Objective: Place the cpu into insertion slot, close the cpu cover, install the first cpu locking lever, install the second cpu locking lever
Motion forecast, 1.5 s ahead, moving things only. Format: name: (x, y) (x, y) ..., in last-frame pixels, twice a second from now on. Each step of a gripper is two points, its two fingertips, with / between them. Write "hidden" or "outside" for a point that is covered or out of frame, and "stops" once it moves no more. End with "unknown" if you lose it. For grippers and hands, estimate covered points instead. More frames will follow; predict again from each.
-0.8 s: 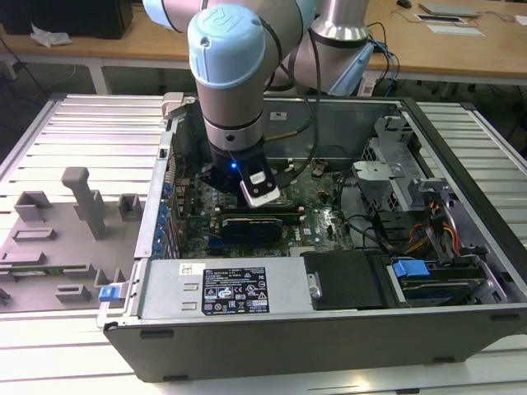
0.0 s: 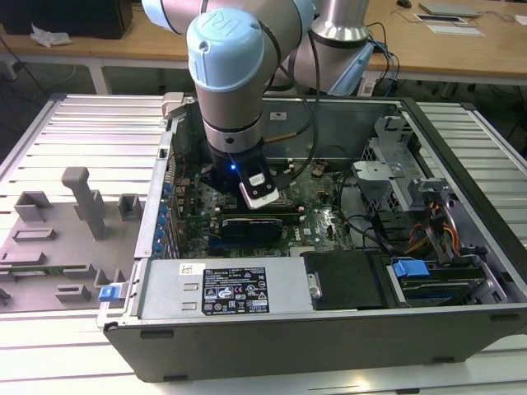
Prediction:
gripper: (243, 203)/(243, 203) (243, 195)/(243, 195) (246, 194)/(246, 194) (258, 194)/(258, 194)

